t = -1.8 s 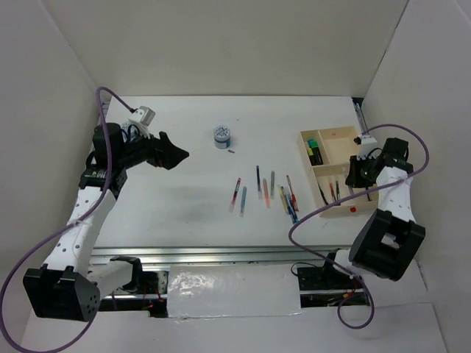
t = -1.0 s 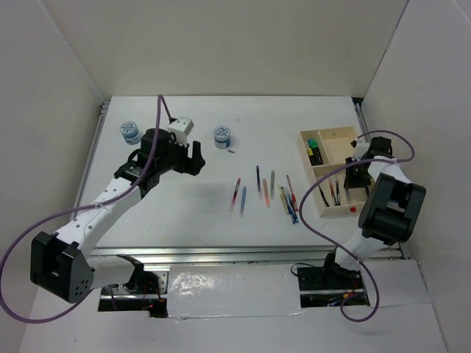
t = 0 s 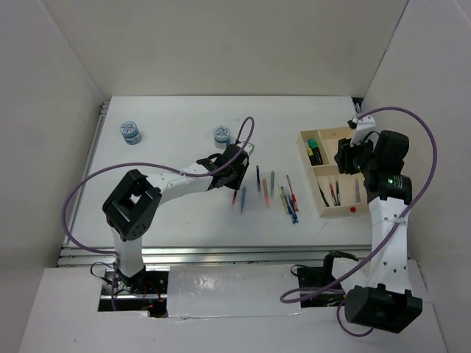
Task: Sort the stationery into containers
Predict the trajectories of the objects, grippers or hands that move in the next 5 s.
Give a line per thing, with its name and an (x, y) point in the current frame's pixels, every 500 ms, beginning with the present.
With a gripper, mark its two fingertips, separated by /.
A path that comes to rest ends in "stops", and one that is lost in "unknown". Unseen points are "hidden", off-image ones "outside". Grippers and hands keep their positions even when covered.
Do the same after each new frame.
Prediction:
red pen: (235, 193) (235, 193) hidden (226, 167) (238, 199) (237, 215) (251, 212) (314, 195) (355, 183) stops
robot's left gripper: (232, 180)/(239, 183) (227, 191)/(236, 195) (231, 198)/(236, 200) (218, 178)/(220, 178) (237, 205)/(237, 205) (237, 215)/(238, 214) (224, 193)/(231, 190) (197, 153)/(214, 152) (205, 163)/(224, 164) (206, 165)/(226, 167) (209, 169)/(228, 171)
robot's right gripper: (335, 157)/(345, 154) (330, 161)/(339, 157) (329, 161)/(339, 157) (302, 166)/(310, 158) (249, 210)/(247, 195) (245, 212)/(242, 206) (256, 205)/(256, 203) (351, 191)/(352, 191) (352, 183)/(353, 184) (350, 183)/(351, 183) (349, 188)/(350, 188)

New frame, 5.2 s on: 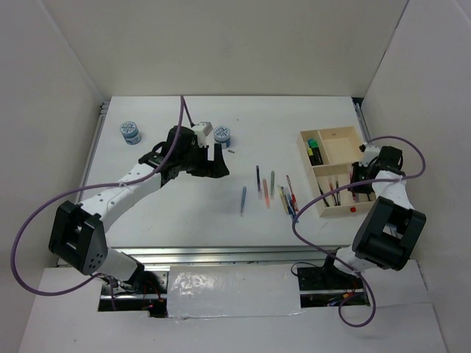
red pen: (352, 184) (349, 188) (341, 193) stops
light blue pen: (243, 201) (243, 201) (243, 201) (243, 201) (243, 201) (240, 195) (238, 198) (241, 215) (241, 214) (258, 206) (338, 186)
robot's left gripper: (209, 170)/(228, 172) (209, 173)/(229, 176) (217, 181)/(235, 185) (235, 190)/(249, 195) (243, 193)/(249, 195) (238, 193)/(241, 193) (248, 196)/(249, 194) (249, 206)/(250, 204) (247, 209)/(252, 202) (210, 164)/(222, 154) (209, 169)/(227, 165)
robot's right gripper: (350, 189)/(351, 189) (347, 193)/(351, 194) (348, 179)/(356, 180) (345, 151)/(353, 149) (335, 161)/(342, 157) (309, 185)/(321, 166) (257, 224)/(253, 211) (242, 217)/(238, 208) (239, 213)/(239, 212) (261, 201)/(261, 199) (353, 180)/(355, 180)

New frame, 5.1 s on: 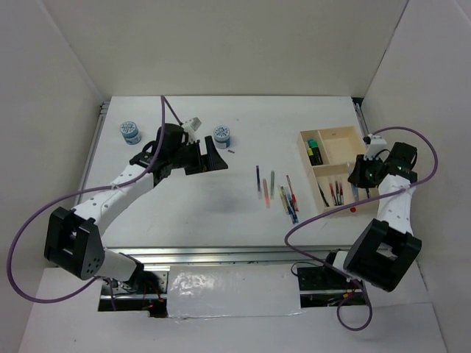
light blue pen: (353, 182) (334, 188) (328, 190) (329, 191) (330, 192) (330, 192) (330, 192) (330, 192) (330, 192) (330, 192) hidden
dark purple pen: (258, 181) (258, 181) (258, 181) (258, 181) (258, 181) (258, 181) hidden hidden hidden (252, 215) hidden
robot's left gripper: (209, 169)/(227, 166) (208, 169)/(226, 165) (207, 170)/(225, 166) (231, 173)/(246, 174) (245, 171)/(256, 172) (249, 174)/(261, 176) (253, 186)/(264, 189) (244, 187)/(247, 187) (239, 171)/(241, 171) (249, 217)/(249, 216) (249, 222)/(250, 221)
robot's right gripper: (349, 179)/(351, 179) (330, 186)/(331, 186) (322, 189)/(324, 189) (322, 184)/(331, 185) (329, 165)/(341, 164) (330, 166)/(342, 165) (331, 166)/(343, 165) (330, 166)/(341, 165) (292, 183)/(306, 163) (262, 221)/(259, 203) (259, 217)/(257, 212)

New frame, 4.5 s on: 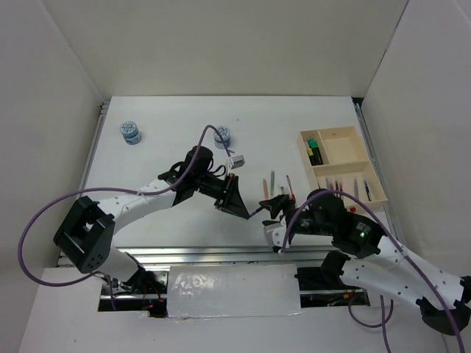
dark purple pen: (252, 215) hidden hidden (357, 185) (355, 185) (353, 187) (350, 189) (347, 190) stops
robot's left gripper: (249, 217)/(249, 216) (249, 222)/(250, 221) (243, 208)/(254, 207) (204, 160)/(222, 156) (210, 162)/(231, 162) (211, 161)/(232, 161) (217, 168)/(239, 170) (239, 179)/(257, 183) (252, 181)/(265, 184) (257, 181)/(267, 183) (259, 181)/(268, 183)
robot's right gripper: (262, 221)/(259, 203) (259, 217)/(257, 212) (262, 210)/(262, 210) (345, 185)/(346, 185) (351, 179)/(352, 179) (348, 185)/(349, 185) (346, 188)/(351, 189) (348, 179)/(356, 180) (348, 162)/(357, 161) (344, 165)/(353, 164) (342, 166)/(352, 164)

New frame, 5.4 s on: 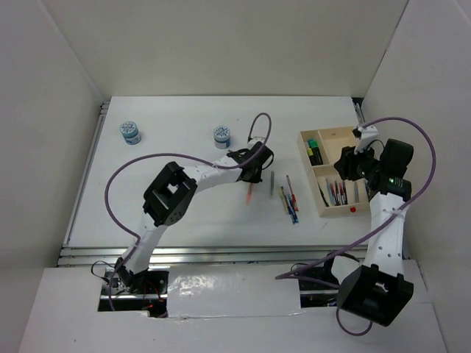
orange pen: (250, 190) (231, 191) (240, 212) (241, 216) (256, 212) (350, 182) (356, 186) (355, 189) (352, 190) (348, 190) (348, 190)
robot's left gripper: (251, 178)/(254, 179) (241, 177)/(243, 177) (255, 201)/(256, 200) (259, 206)/(260, 205) (240, 190)/(252, 183) (211, 169)/(230, 162) (215, 170)/(235, 164) (222, 166)/(243, 164) (234, 170)/(253, 171) (259, 171)/(277, 174) (266, 175)/(278, 177)
robot's right gripper: (335, 164)/(344, 161) (298, 187)/(306, 169) (252, 230)/(248, 217) (239, 222)/(237, 216) (247, 211)/(246, 210) (350, 171)/(352, 171) (351, 181)/(352, 181) (352, 182)/(354, 182) (348, 183)/(356, 184) (353, 160)/(361, 160) (349, 159)/(358, 157)

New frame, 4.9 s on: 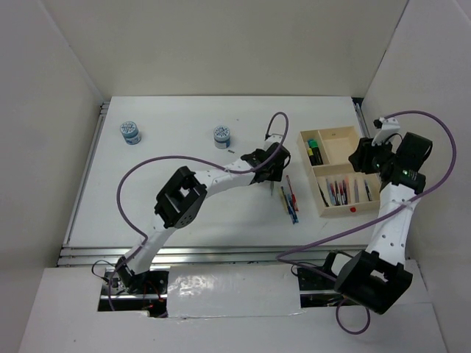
pale green pen: (272, 185) (271, 184) (246, 163) (254, 184) (263, 199) (263, 200) (267, 201) (333, 186) (343, 185) (335, 187) (328, 190)
robot's left gripper: (263, 172)/(277, 175) (267, 176)/(272, 178) (244, 169)/(246, 169) (261, 185)/(262, 184) (271, 193)/(272, 192) (272, 195)/(273, 194) (265, 197)/(275, 183) (217, 144)/(235, 137) (226, 155)/(246, 155) (233, 165)/(254, 167) (231, 165)/(251, 166)
robot's right gripper: (350, 157)/(360, 156) (347, 159)/(357, 158) (333, 168)/(342, 160) (286, 212)/(287, 193) (258, 211)/(255, 200) (258, 206)/(256, 198) (259, 203)/(259, 202) (326, 171)/(327, 170) (335, 179)/(336, 179) (326, 181)/(328, 181) (321, 182)/(328, 183)

